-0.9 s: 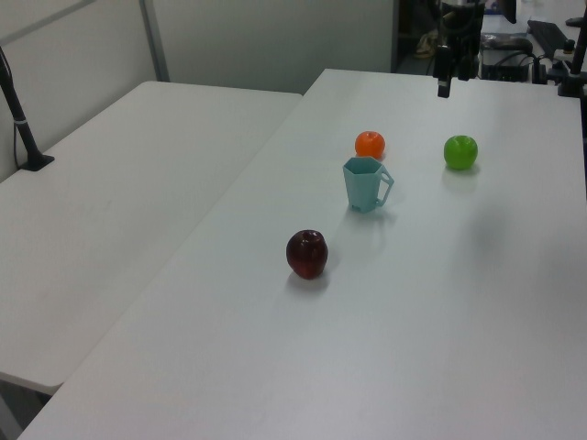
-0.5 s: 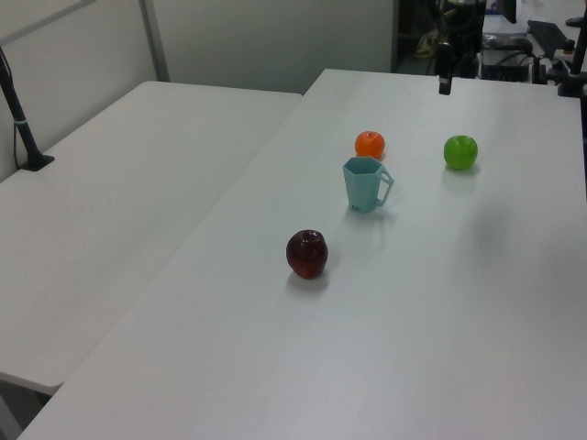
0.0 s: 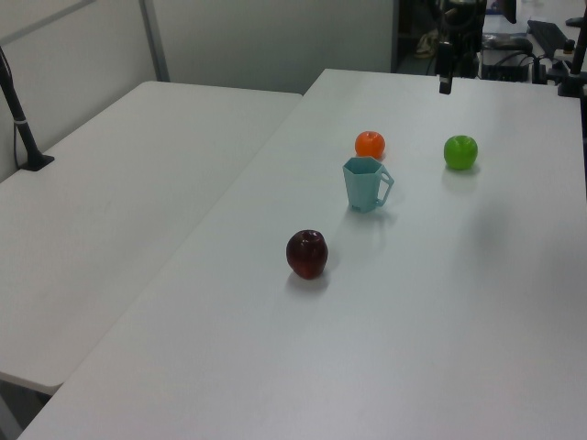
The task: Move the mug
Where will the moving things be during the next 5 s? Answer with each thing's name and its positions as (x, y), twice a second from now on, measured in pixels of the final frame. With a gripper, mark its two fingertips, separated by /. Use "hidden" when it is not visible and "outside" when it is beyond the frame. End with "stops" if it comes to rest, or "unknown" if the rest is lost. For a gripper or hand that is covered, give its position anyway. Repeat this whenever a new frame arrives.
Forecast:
teal hexagonal mug: (366, 184) (366, 184) (366, 184) (366, 184) (366, 184) (366, 184) (365, 184) (361, 184) (360, 184) (364, 176) (398, 171)
gripper: (464, 78)/(445, 93) (458, 84)/(444, 100) (428, 108)/(415, 123) (412, 136)/(402, 151) (397, 159)/(387, 174) (392, 175)/(384, 189) (387, 183)/(380, 195) (385, 186)/(381, 194) (385, 187)/(381, 193) (387, 179)/(383, 185) (421, 171)/(418, 177)

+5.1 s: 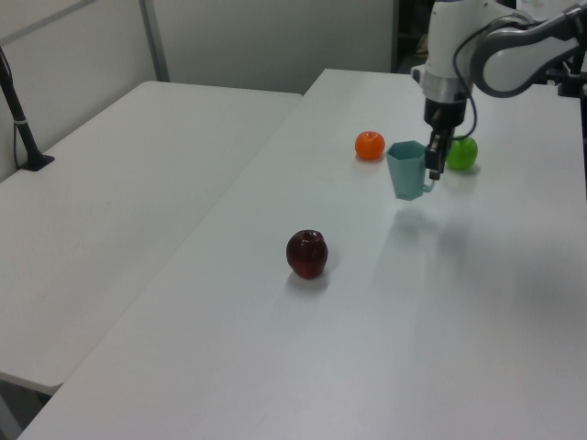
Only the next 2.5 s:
teal hexagonal mug: (410, 170) (440, 184) (449, 193) (453, 195) stops
gripper: (435, 172)/(432, 178) (468, 185)/(465, 191) (476, 192)/(473, 199) (478, 189)/(473, 202) (478, 175)/(468, 198) (473, 112)/(458, 132)

